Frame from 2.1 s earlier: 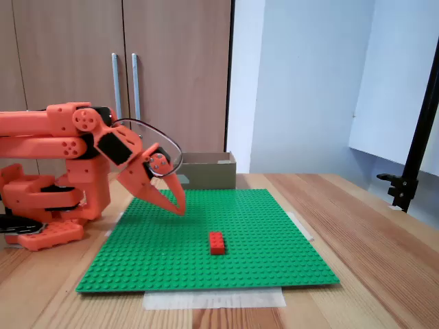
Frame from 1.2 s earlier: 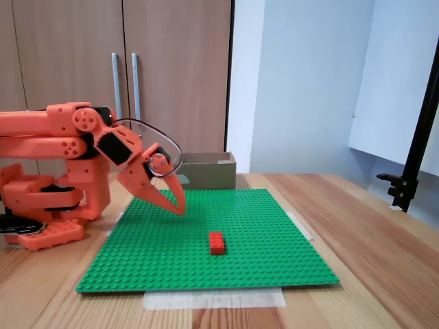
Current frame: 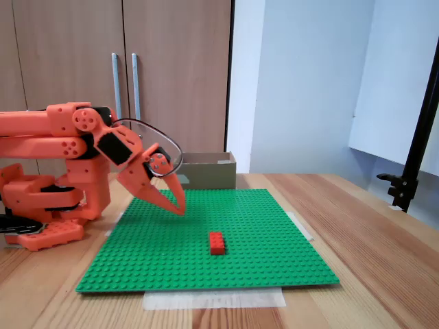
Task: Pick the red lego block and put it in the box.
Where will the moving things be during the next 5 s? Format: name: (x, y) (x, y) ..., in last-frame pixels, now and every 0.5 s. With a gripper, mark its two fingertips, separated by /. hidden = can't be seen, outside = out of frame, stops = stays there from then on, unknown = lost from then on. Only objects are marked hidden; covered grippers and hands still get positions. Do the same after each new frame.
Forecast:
gripper: (174, 229)/(174, 229) (174, 229)/(174, 229) (178, 223)/(178, 222) (192, 197)/(192, 196) (204, 186)/(204, 186) (212, 194)/(212, 194) (208, 213)/(216, 212) (204, 223)/(234, 221) (207, 231)/(238, 228) (205, 240)/(236, 237) (205, 245)/(236, 243)

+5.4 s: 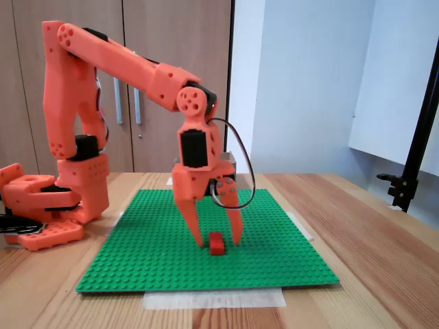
red lego block: (217, 243) (217, 243) (217, 243) (217, 241) (221, 236) (233, 213) (236, 177) (233, 152) (220, 140) (209, 133) (209, 142)
gripper: (206, 249)/(235, 247) (207, 248)/(232, 247) (208, 248)/(225, 247) (211, 246)/(223, 245) (216, 242)/(227, 241) (229, 218)/(240, 216) (233, 181)/(242, 180) (230, 157)/(237, 155) (219, 136)/(225, 134) (205, 137)/(210, 135) (204, 146)/(209, 144)

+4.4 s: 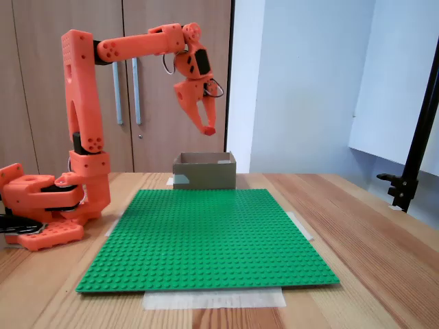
red lego block: (209, 131) (209, 141) (208, 146) (206, 147) hidden hidden hidden hidden hidden hidden hidden
gripper: (206, 134)/(211, 131) (206, 144)/(211, 141) (204, 149)/(209, 148) (202, 150)/(206, 148) (200, 152)/(209, 149) (201, 141)/(207, 137) (214, 136)/(214, 136) (211, 153)/(211, 153) (196, 184)/(196, 184) (182, 210)/(182, 210) (175, 224)/(175, 224)

